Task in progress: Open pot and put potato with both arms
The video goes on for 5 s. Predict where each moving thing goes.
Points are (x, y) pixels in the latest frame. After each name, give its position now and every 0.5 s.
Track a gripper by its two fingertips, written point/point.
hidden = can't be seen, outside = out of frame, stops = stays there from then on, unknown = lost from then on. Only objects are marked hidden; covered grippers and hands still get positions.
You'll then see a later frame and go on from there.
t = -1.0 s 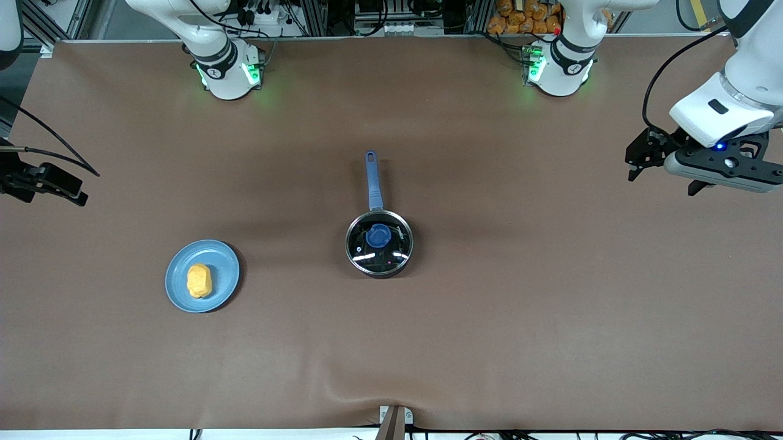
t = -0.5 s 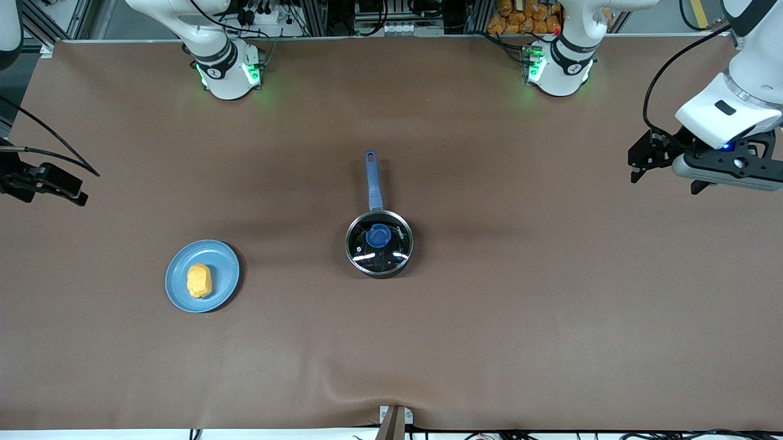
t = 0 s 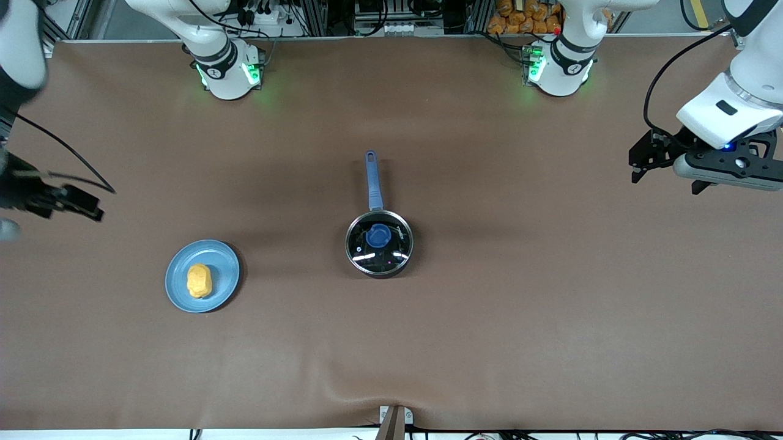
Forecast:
yellow potato: (199, 281) (199, 281) (199, 281) (199, 281) (199, 281) (195, 286) (191, 285) (203, 280) (215, 279) (233, 274) (292, 261)
glass pot lid with blue knob: (379, 242) (379, 242) (379, 242) (379, 242) (379, 242) (379, 242) (379, 242) (382, 243) (389, 245) (405, 248) (450, 253)
robot's left gripper: (636, 181)/(691, 190) (607, 176)/(660, 187) (462, 185)/(506, 189) (408, 215)/(447, 215) (370, 221)/(405, 218) (361, 232)/(396, 228) (364, 236)/(399, 232) (362, 236)/(396, 233) (368, 237)/(389, 237) (384, 240)/(407, 240) (422, 241)/(447, 243)
robot's right gripper: (56, 215)/(101, 218) (127, 257)/(164, 258) (163, 276)/(197, 277) (179, 281)/(210, 282) (188, 284)/(211, 284) (188, 289)/(207, 289) (179, 290)/(199, 289) (200, 280)/(221, 281) (206, 279)/(227, 280) (216, 279)/(237, 280) (287, 259)/(308, 262)

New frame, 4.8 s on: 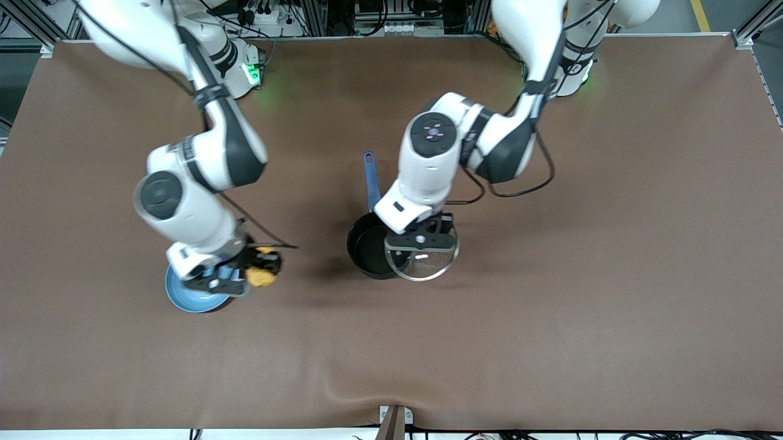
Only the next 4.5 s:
yellow potato: (261, 268) (346, 249) (360, 248) (373, 247) (383, 247) stops
glass pot lid with blue knob: (422, 249) (498, 259) (517, 260) (535, 260) (548, 261) (544, 262) (540, 263) stops
robot's left gripper: (401, 238)/(426, 239) (479, 245)/(504, 250) (533, 242)/(556, 247) (538, 246)/(561, 251) (537, 249)/(561, 255) (534, 253)/(569, 261) (544, 243)/(584, 255) (582, 208)/(629, 222) (603, 182)/(656, 188) (623, 187)/(675, 189)
robot's right gripper: (254, 269)/(276, 271) (334, 250)/(355, 252) (362, 246)/(381, 247) (372, 246)/(391, 246) (373, 248)/(393, 249) (358, 252)/(391, 255) (272, 248)/(313, 255) (147, 238)/(194, 241) (82, 204)/(127, 204) (46, 165)/(93, 163)

